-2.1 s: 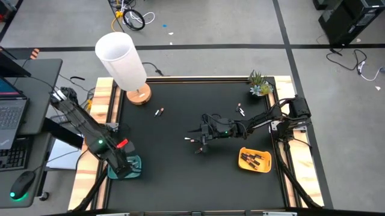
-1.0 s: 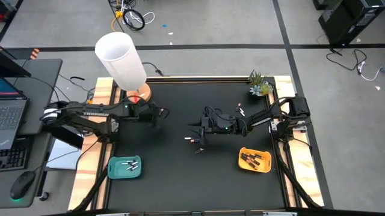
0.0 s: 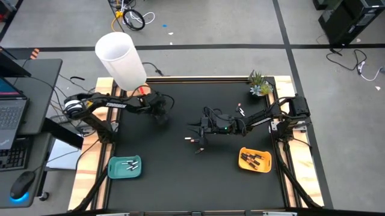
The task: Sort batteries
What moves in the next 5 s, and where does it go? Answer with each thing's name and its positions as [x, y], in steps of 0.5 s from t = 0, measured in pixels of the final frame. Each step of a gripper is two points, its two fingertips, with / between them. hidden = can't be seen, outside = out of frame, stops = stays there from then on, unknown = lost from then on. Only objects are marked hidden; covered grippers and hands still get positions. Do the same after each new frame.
copper and black battery: hidden hidden hidden [194, 119] [197, 123] [208, 128] hidden hidden hidden [248, 158] [248, 158]
left gripper: [158, 109]/[160, 115] [158, 110]/[160, 114] [179, 110]/[180, 113] [194, 118]/[194, 120] [197, 122]/[197, 125] [197, 119]/[194, 128] [197, 119]/[193, 130] [196, 121]/[192, 131] [196, 123]/[192, 132] stops
right gripper: [186, 124]/[189, 130] [186, 124]/[189, 130] [188, 121]/[190, 127] [194, 119]/[192, 127] [197, 123]/[196, 127] [206, 126]/[206, 129] [219, 135]/[220, 138] [233, 145]/[236, 149] [246, 155]/[251, 159] [235, 144]/[239, 149] [232, 109]/[232, 116]

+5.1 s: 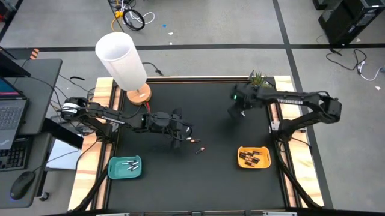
copper and black battery: hidden hidden hidden hidden hidden [217, 106] [212, 117] [233, 142] hidden hidden hidden
right gripper: [232, 101]/[230, 109] [238, 104]/[236, 110] [239, 104]/[237, 110] [239, 106]/[237, 109] [233, 104]/[232, 107] [217, 105]/[216, 108] [211, 116]/[211, 119] [232, 141]/[233, 144] [242, 151]/[244, 154] [242, 151]/[245, 154] [242, 147]/[246, 152]

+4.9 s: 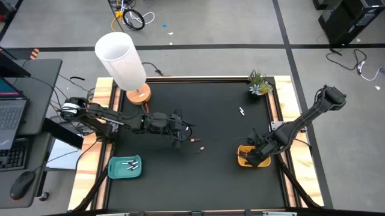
left gripper: [196, 125]/[194, 137] [196, 125]/[193, 137] [196, 128]/[192, 138] [195, 129]/[191, 139] [194, 130]/[190, 139] [194, 130]/[190, 139] stops
right gripper: [242, 150]/[246, 155] [244, 134]/[247, 140] [228, 117]/[229, 123] [223, 118]/[224, 124] [225, 118]/[227, 124] [223, 116]/[226, 122] [230, 113]/[231, 120] [237, 110]/[236, 117] [240, 110]/[239, 116] stops

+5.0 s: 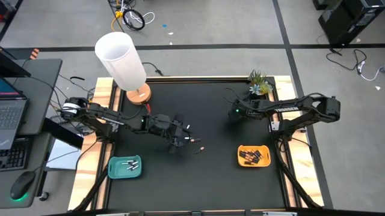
silver and black battery: hidden hidden hidden [215, 118] [207, 126] [198, 133] [193, 134] [194, 134] [195, 132] [197, 131] [195, 133]
left gripper: [192, 133]/[188, 141] [193, 133]/[188, 141] [193, 132]/[189, 141] [195, 132]/[190, 140] [196, 129]/[193, 140] [198, 128]/[195, 139] [198, 129]/[195, 138] [196, 133]/[194, 137] [197, 132]/[196, 135] [199, 130]/[198, 132] [196, 131]/[195, 134]
right gripper: [242, 111]/[241, 115] [242, 112]/[241, 114] [235, 113]/[234, 115] [218, 116]/[218, 118] [207, 125]/[207, 128] [197, 132]/[197, 135] [193, 133]/[193, 135] [194, 133]/[194, 136] [195, 132]/[195, 134] [197, 129]/[196, 139] [206, 128]/[204, 138]

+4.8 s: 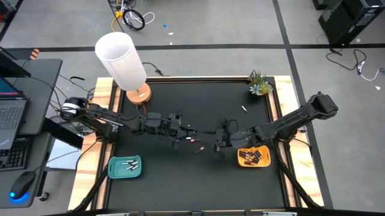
silver and black battery: [196, 131] [192, 134] hidden hidden hidden hidden hidden [130, 173] stops
left gripper: [197, 130]/[197, 133] [193, 133]/[192, 136] [152, 150]/[150, 152] [140, 161]/[138, 162] [131, 170]/[129, 171] [132, 169]/[128, 172] [135, 166]/[129, 170] [146, 150]/[141, 156] [164, 137]/[161, 143] [184, 124]/[182, 131] [186, 126]/[185, 130]
right gripper: [202, 131]/[200, 142] [212, 125]/[211, 133] [207, 124]/[209, 133] [207, 122]/[208, 131] [207, 119]/[208, 129] [206, 120]/[207, 129] [206, 120]/[207, 130] [205, 122]/[205, 131] [208, 122]/[208, 131] [211, 121]/[211, 130] [212, 121]/[212, 130]

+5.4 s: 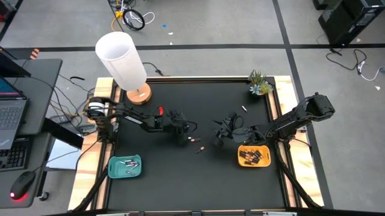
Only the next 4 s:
silver and black battery: hidden [156, 119] hidden hidden hidden hidden hidden [127, 160] [127, 160]
left gripper: [188, 127]/[186, 130] [167, 120]/[167, 123] [144, 141]/[143, 143] [133, 159]/[131, 160] [129, 162]/[127, 164] [133, 159]/[128, 164] [147, 154]/[142, 159] [162, 148]/[159, 154] [183, 138]/[181, 145]
right gripper: [212, 121]/[212, 130] [211, 120]/[211, 129] [212, 117]/[211, 127] [210, 115]/[210, 124] [208, 114]/[207, 123] [207, 115]/[207, 124] [207, 116]/[207, 124] [206, 116]/[206, 124] [204, 119]/[204, 125]

